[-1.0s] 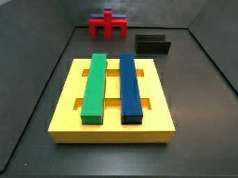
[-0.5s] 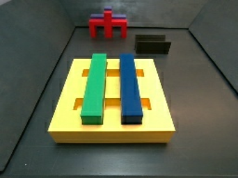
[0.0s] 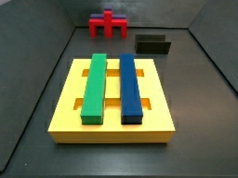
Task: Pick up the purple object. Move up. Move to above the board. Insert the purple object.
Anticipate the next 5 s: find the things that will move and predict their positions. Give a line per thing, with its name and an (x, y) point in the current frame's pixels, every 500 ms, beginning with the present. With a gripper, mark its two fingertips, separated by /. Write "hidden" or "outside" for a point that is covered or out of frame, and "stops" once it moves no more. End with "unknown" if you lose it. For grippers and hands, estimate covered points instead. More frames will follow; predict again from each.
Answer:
purple three-legged block: (108, 19) (108, 19) (107, 19) (106, 18) (106, 17) (106, 14) (106, 8) hidden hidden hidden (111, 0)
robot gripper: outside (94, 3)/(115, 4) (100, 9)/(112, 9) (102, 11)/(111, 11) (102, 11)/(111, 11) (103, 10)/(112, 10) outside outside outside outside outside

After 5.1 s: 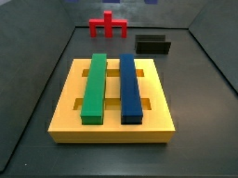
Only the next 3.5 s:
purple three-legged block: (111, 0) (111, 0) (113, 39) (110, 65) (111, 74) (111, 78) (111, 83) (110, 87)
robot gripper: outside outside (99, 22)/(127, 23) (96, 52)/(123, 52) (98, 64)/(123, 63) (98, 69)/(123, 68) (99, 74)/(122, 74) (99, 78)/(122, 78)

